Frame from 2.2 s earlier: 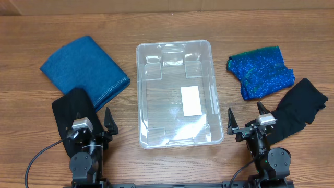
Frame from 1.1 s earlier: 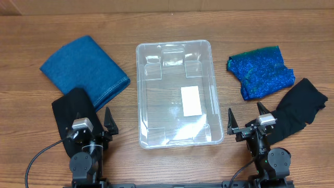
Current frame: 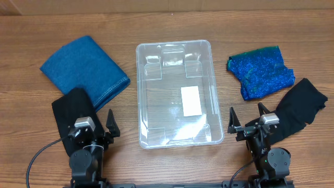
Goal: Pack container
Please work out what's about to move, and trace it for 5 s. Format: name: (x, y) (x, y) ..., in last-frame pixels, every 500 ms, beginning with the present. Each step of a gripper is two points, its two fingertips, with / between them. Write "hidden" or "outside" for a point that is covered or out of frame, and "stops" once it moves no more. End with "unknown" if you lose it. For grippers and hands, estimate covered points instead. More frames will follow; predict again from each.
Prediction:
blue-green sequin cloth: (260, 72) (260, 72) (260, 72) (260, 72) (255, 68) (241, 58) (205, 61) (172, 82) (170, 86) (172, 87) (173, 87)
robot's left gripper: (82, 115)/(109, 110) (76, 105)/(105, 97) (69, 98)/(102, 93) (70, 99)/(102, 94) (70, 100)/(102, 94) stops
robot's right gripper: (232, 109)/(259, 104) (236, 86)/(264, 86) (267, 69)/(287, 83) (259, 79)/(272, 97) (261, 77)/(263, 80) (262, 58)/(263, 59) (197, 76)/(198, 76) (178, 86)/(178, 85) (173, 87)/(173, 86) (176, 86)/(195, 72) (203, 49)/(232, 44)

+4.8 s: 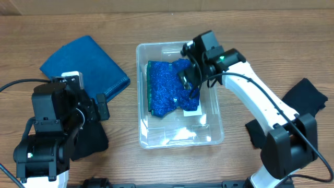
narrow folded black cloth: (276, 126) (276, 126) (276, 126) (269, 124) (258, 121) (235, 85) (187, 108) (184, 125) stops
small folded black cloth: (302, 101) (302, 101) (302, 101) (302, 101) (302, 101) (302, 101) (302, 101) (302, 101) (302, 101) (302, 101) (295, 97)
robot's right gripper: (181, 79)/(202, 67) (295, 64)/(317, 86) (288, 114)/(297, 139) (276, 116)/(281, 133) (265, 123)/(265, 124) (237, 73)/(238, 73) (185, 112)/(185, 111) (178, 134)/(185, 112) (298, 50)/(325, 69) (310, 97)/(321, 119) (299, 97)/(301, 102)

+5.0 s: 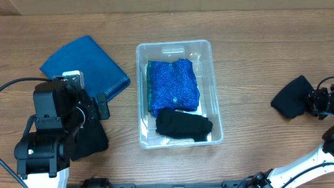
small folded black cloth: (295, 97) (273, 67) (180, 111) (173, 121) (172, 123) (173, 120) stops
large folded black cloth: (80, 124) (80, 124) (80, 124) (80, 124) (80, 124) (80, 124) (80, 124) (80, 124) (80, 124) (83, 123) (88, 100)
robot's left gripper: (72, 101)/(104, 96) (72, 101)/(104, 96) (72, 102)/(104, 96) (72, 102)/(104, 96) (72, 102)/(104, 96) (72, 102)/(104, 97) (72, 103)/(104, 98) (31, 149)/(44, 120) (61, 155)/(72, 132) (77, 135)/(80, 129) (80, 120)/(80, 119)
robot's right gripper: (299, 97)/(301, 102) (274, 61)/(276, 62) (184, 106)/(185, 103) (173, 129)/(173, 127) (174, 105)/(192, 83) (173, 125)/(175, 122) (166, 98)/(185, 82) (223, 70)/(254, 66) (222, 70)/(252, 66) stops

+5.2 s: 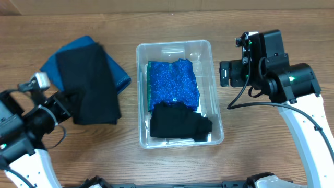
large folded black cloth: (89, 85) (182, 72) (187, 73) (189, 75) (189, 77) (188, 80) stops
folded blue jeans: (85, 75) (85, 75) (85, 75) (85, 75) (85, 75) (85, 75) (85, 75) (85, 75) (85, 75) (91, 71) (94, 59)
robot's left gripper: (81, 91)/(81, 90) (177, 69)/(178, 69) (183, 76)/(184, 76) (186, 77)/(187, 77) (179, 85)/(185, 78) (179, 63)/(179, 63) (173, 91)/(173, 92) (77, 75)/(108, 63) (65, 116)/(76, 96) (78, 87)/(83, 73) (92, 74)/(92, 73)
robot's right gripper: (222, 71)/(252, 68) (272, 62)/(301, 73) (270, 62)/(299, 73) (269, 62)/(298, 73) (268, 62)/(297, 73) (268, 62)/(297, 72) (268, 62)/(297, 72) (267, 62)/(295, 72) (265, 61)/(294, 71) (265, 62)/(293, 72) (264, 64)/(292, 74)

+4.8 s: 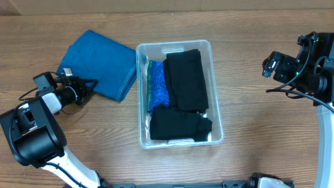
folded blue jeans: (99, 65) (87, 49) (161, 80) (183, 81) (177, 84) (175, 87) stops
robot's left gripper: (97, 83)/(97, 82) (86, 50)/(87, 50) (172, 87)/(173, 87) (185, 86)/(186, 87) (139, 82)/(151, 88) (160, 29)/(160, 29) (164, 73)/(164, 73) (41, 59)/(72, 43) (55, 123)/(88, 112) (66, 144)/(97, 134) (66, 145)/(97, 134)
robot's right gripper: (264, 63)/(292, 74) (264, 64)/(292, 74) (264, 64)/(292, 74) (263, 64)/(291, 74) (263, 64)/(291, 74) (263, 65)/(291, 75) (263, 65)/(291, 75) (220, 54)/(247, 50) (237, 98)/(268, 90) (236, 130)/(265, 124) (240, 112)/(270, 106)

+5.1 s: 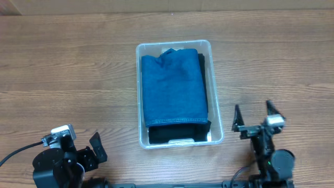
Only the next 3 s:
robot's left gripper: (66, 145)/(97, 134) (66, 145)/(97, 134) (75, 127)/(104, 121) (84, 112)/(111, 109) stops

